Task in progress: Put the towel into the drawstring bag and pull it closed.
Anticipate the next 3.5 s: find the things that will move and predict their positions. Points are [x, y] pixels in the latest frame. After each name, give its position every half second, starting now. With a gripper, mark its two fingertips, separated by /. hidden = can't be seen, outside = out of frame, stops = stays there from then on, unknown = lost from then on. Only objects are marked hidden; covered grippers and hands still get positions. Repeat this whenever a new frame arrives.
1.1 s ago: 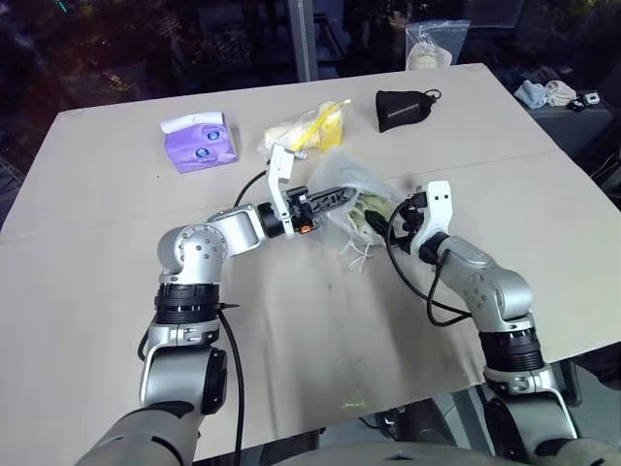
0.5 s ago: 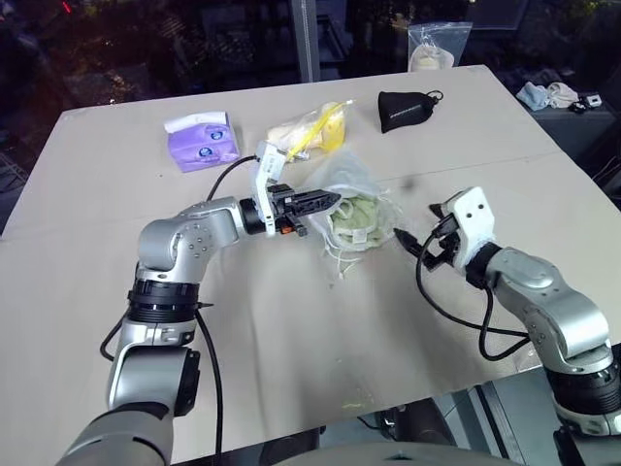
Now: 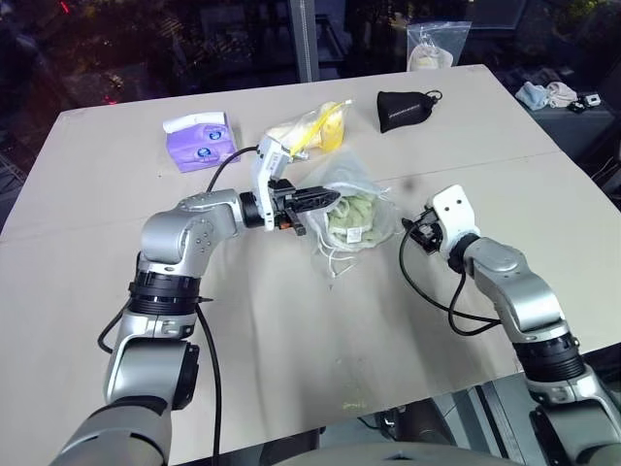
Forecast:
white translucent drawstring bag: [346, 199] [337, 199] [341, 199] [341, 199] [341, 180] [366, 135] [367, 159] [374, 235]
light green towel: [352, 217] [343, 219] [350, 219] [351, 219] [341, 185] [360, 145] [364, 168] [373, 221]
left gripper: [341, 196]/[339, 193] [305, 204]/[295, 191] [330, 252]/[318, 240] [346, 264]/[343, 261] [269, 158]/[265, 154] [200, 110]/[196, 106] [176, 118]/[173, 115] [303, 204]/[300, 201]
right gripper: [402, 220]/[406, 218] [417, 217]/[421, 213] [419, 214]/[423, 211] [424, 213]/[428, 209] [511, 108]/[515, 104] outside outside [442, 242]/[445, 238]

